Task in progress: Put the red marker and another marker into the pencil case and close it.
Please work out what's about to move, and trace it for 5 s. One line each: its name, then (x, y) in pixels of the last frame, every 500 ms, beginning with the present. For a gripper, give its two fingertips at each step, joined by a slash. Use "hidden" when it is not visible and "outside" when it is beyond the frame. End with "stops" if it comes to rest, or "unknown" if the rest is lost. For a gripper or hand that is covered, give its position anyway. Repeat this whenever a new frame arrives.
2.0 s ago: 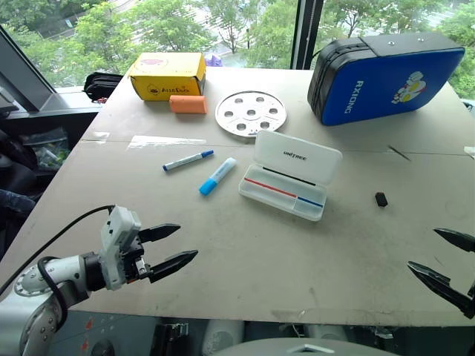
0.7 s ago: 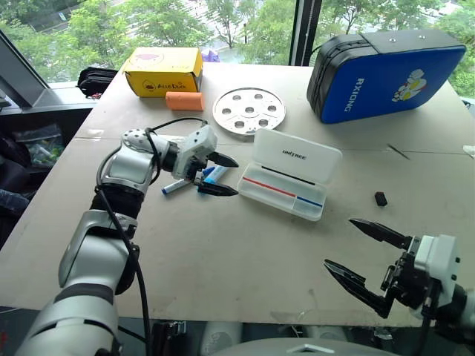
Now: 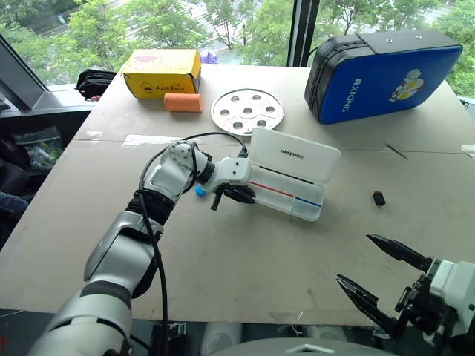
translucent white pencil case: (289, 176) (272, 189) (275, 195) (279, 196) (279, 196) (279, 196) (274, 195) (278, 196) stops
thin white marker with dark blue cap: hidden (186, 180) (190, 179) (190, 179) (190, 179) (190, 179) (173, 191) (246, 209) (270, 206) stops
light blue highlighter: (215, 177) (213, 176) (217, 176) (217, 176) (217, 177) (217, 177) (211, 178) (216, 177) (215, 177) (212, 181) (209, 197)
left gripper: (256, 196)/(256, 202) (248, 216)/(250, 222) (253, 226)/(255, 235) (235, 211)/(240, 225) (182, 177)/(196, 196) (188, 171)/(197, 187) (173, 187)/(180, 193) (247, 204)/(250, 212) (261, 195)/(264, 207) (212, 178)/(224, 195) (201, 194)/(209, 208)
right gripper: (366, 235)/(336, 275) (368, 235)/(344, 280) (365, 227)/(349, 274) (359, 223)/(345, 269) (350, 212)/(337, 259) (355, 221)/(341, 267) (355, 207)/(339, 257) (358, 216)/(343, 263) (363, 221)/(342, 268) (361, 219)/(340, 265) (364, 221)/(344, 264)

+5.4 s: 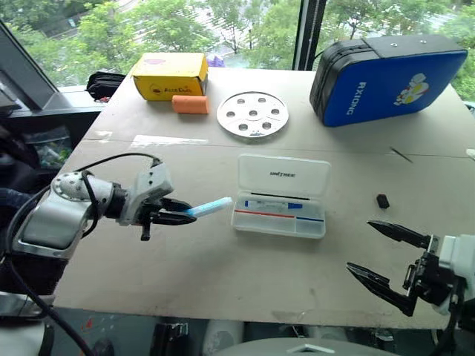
translucent white pencil case: (281, 196) (279, 196) (279, 195) (278, 194) (278, 194) (276, 194) (277, 194) (275, 194) (274, 198) (275, 207) (277, 213)
light blue highlighter: (206, 209) (259, 216) (262, 219) (259, 219) (258, 219) (257, 219) (258, 219) (256, 219) (255, 219) hidden hidden
small black eraser: (382, 201) (380, 200) (379, 200) (377, 198) (377, 198) (324, 213) (304, 224) (300, 226) (300, 225) hidden hidden
left gripper: (192, 207)/(197, 219) (250, 210)/(251, 224) (256, 209)/(254, 236) (242, 205)/(242, 244) (242, 213)/(248, 257) (229, 220)/(235, 264) (219, 229)/(224, 274) (215, 235)/(221, 280) (213, 235)/(222, 279) (210, 228)/(224, 268) (210, 221)/(226, 258)
right gripper: (367, 222)/(347, 263) (371, 227)/(350, 271) (376, 230)/(353, 273) (390, 213)/(368, 221) (384, 195)/(373, 198) (319, 209)/(319, 217) (298, 215)/(297, 231) (318, 200)/(315, 211) (335, 175)/(333, 180) (305, 196)/(303, 201) (289, 215)/(288, 222)

